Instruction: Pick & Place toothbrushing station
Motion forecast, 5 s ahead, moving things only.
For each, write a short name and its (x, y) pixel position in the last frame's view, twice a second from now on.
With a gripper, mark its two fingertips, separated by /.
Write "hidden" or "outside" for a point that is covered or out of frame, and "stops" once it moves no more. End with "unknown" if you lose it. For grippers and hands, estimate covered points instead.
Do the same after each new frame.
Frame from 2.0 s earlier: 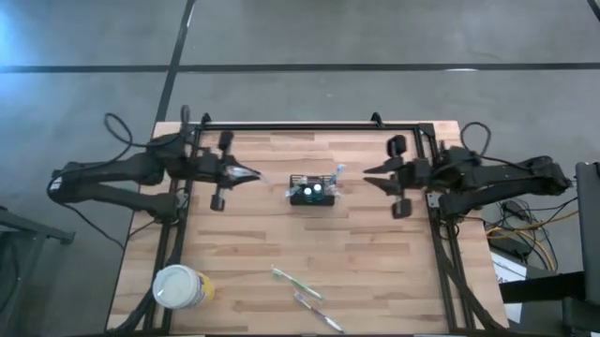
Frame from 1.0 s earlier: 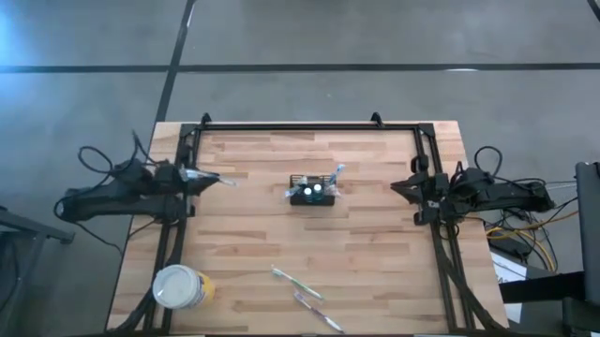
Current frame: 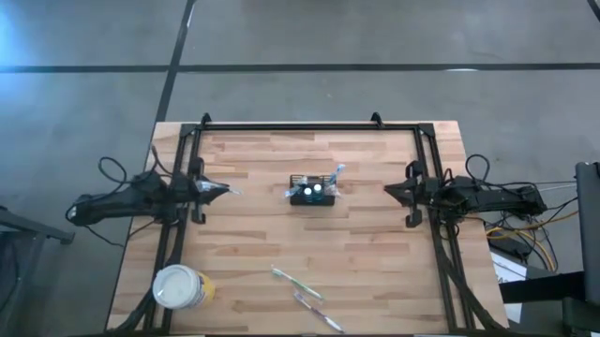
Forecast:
wrapped blue toothbrush: (217, 188) (222, 190) (225, 190) (238, 197) (263, 204) (281, 200) (288, 192) (293, 186) stops
robot's left gripper: (229, 188)/(229, 189) (232, 191)/(232, 192) (233, 190)/(233, 191) (250, 195)/(250, 197) (273, 208)/(273, 209) (299, 200)/(299, 201) (305, 189)/(305, 191) stops

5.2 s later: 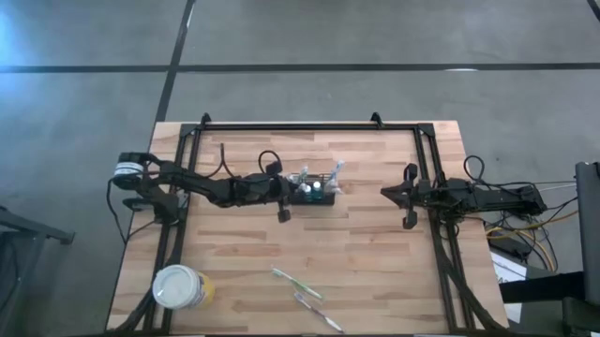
robot's left gripper: (306, 185)/(307, 189) (303, 177)/(306, 190) (301, 176)/(304, 188) (281, 175)/(282, 188) (244, 190)/(244, 190) (240, 196)/(240, 197) (241, 201)/(241, 201) stops
robot's right gripper: (380, 192)/(380, 191) (380, 192)/(380, 191) (380, 192)/(380, 191) (380, 192)/(380, 191) (380, 192)/(380, 191) (380, 192)/(380, 191) (380, 192)/(380, 191) (384, 188)/(384, 186) (365, 187)/(366, 186) (339, 201)/(339, 199) (311, 235)/(312, 234)

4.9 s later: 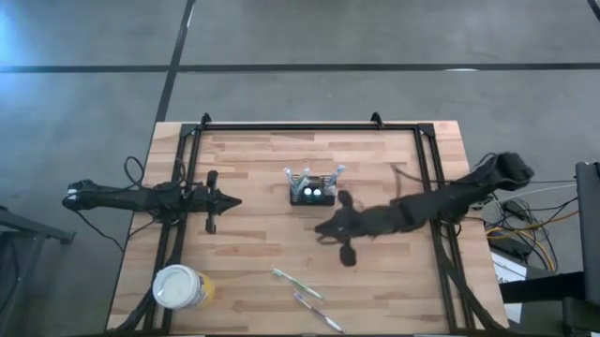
wrapped green toothbrush: (297, 284) (297, 284) (297, 284) (297, 284) (297, 284) (298, 284) (297, 279) (289, 270) (288, 279) (302, 272) (364, 230)
robot's right gripper: (315, 229)/(315, 228) (286, 262)/(286, 260) (283, 271)/(284, 269) (283, 276)/(286, 271) (286, 281)/(291, 271) (291, 284)/(297, 272) (292, 274)/(293, 271) (282, 264)/(283, 263) (286, 279)/(286, 279) (301, 271)/(300, 270) (353, 232)/(352, 232)

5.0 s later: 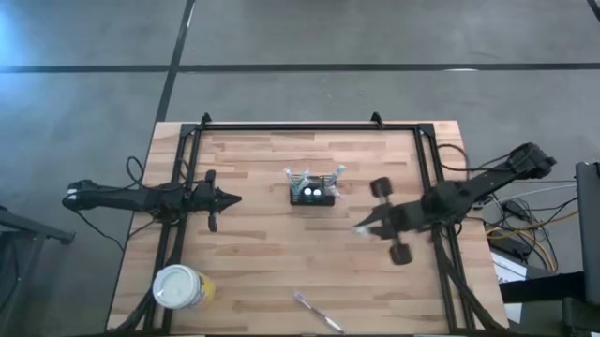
wrapped green toothbrush: (364, 230) (389, 216) (384, 207) (380, 204) (379, 198) (353, 202) (321, 203) (306, 200) (298, 193) (292, 185) (294, 184)
robot's right gripper: (353, 232)/(352, 232) (384, 216)/(384, 215) (385, 206)/(385, 205) (381, 204)/(381, 204) (382, 195)/(382, 195) (353, 198)/(353, 197) (324, 198)/(324, 198) (307, 200)/(307, 200) (288, 188)/(288, 187) (283, 182)/(283, 182) (294, 179)/(294, 179)

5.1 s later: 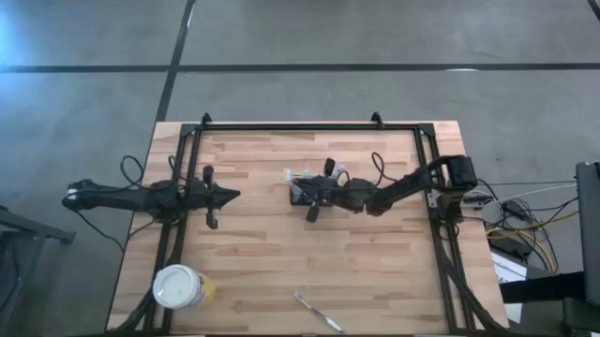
robot's left gripper: (241, 194)/(241, 194) (237, 186)/(237, 187) (250, 182)/(252, 194) (265, 169)/(269, 183) (279, 174)/(281, 188) (286, 173)/(287, 183) (289, 178)/(289, 180) (289, 178)/(289, 179) (288, 179)/(288, 180) (292, 181)/(292, 182) (297, 180)/(297, 185)
robot's right gripper: (293, 180)/(293, 179) (287, 181)/(287, 181) (287, 180)/(287, 180) (286, 180)/(287, 180) (286, 181)/(286, 181) (286, 181)/(286, 181) (287, 181)/(287, 180) (287, 182)/(289, 179) (287, 180)/(290, 173) (289, 186)/(292, 177) (290, 191)/(293, 183)

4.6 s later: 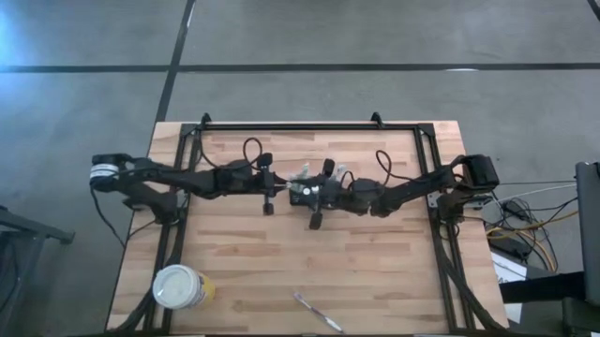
robot's left gripper: (294, 181)/(294, 182) (296, 177)/(297, 185) (296, 173)/(297, 188) (290, 168)/(290, 185) (241, 171)/(241, 180) (228, 184)/(228, 185) (231, 187)/(231, 187) (232, 187)/(232, 187) (236, 193)/(236, 193) stops
robot's right gripper: (290, 188)/(293, 179) (291, 191)/(293, 183) (291, 192)/(293, 183) (291, 193)/(293, 185) (313, 203)/(313, 198) (362, 192)/(362, 192) (383, 189)/(383, 189) (382, 184)/(382, 184) (378, 179)/(378, 179) stops

